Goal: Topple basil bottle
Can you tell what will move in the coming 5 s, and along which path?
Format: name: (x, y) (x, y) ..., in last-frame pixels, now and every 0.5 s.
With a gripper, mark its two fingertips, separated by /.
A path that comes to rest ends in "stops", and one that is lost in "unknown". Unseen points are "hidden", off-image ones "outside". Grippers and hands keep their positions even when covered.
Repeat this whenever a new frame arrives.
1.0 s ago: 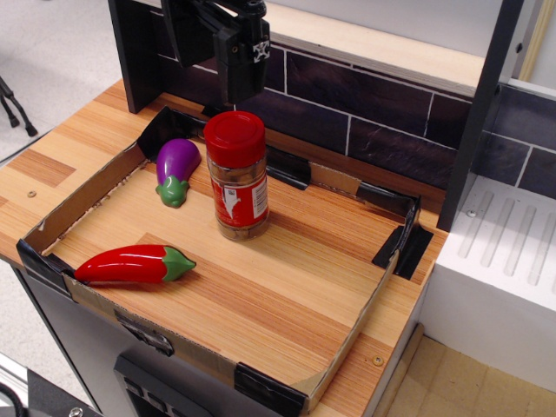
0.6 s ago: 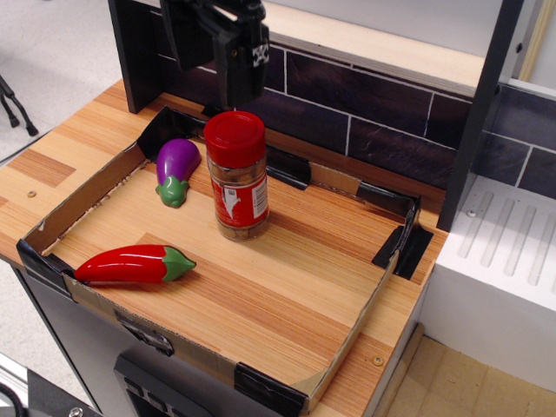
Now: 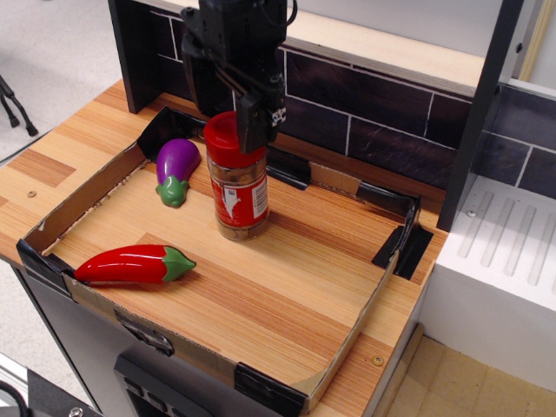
red-capped basil bottle: (238, 175) (238, 175) (235, 173) (235, 173) (212, 183) (188, 151) (180, 159) (204, 183) (226, 210) (260, 225) (287, 248)
red toy chili pepper: (136, 264) (136, 264) (136, 264) (136, 264) (136, 264) (136, 264) (136, 264) (136, 266) (134, 273) stops
black robot gripper: (211, 113)/(255, 148) (209, 117)/(254, 154) (209, 118)/(254, 149) (212, 128)/(251, 160) (191, 136)/(227, 166) (177, 107)/(216, 142) (175, 119)/(217, 159) (204, 143)/(243, 184) (248, 165)/(281, 208) (291, 187)/(324, 231) (318, 212)/(353, 256)

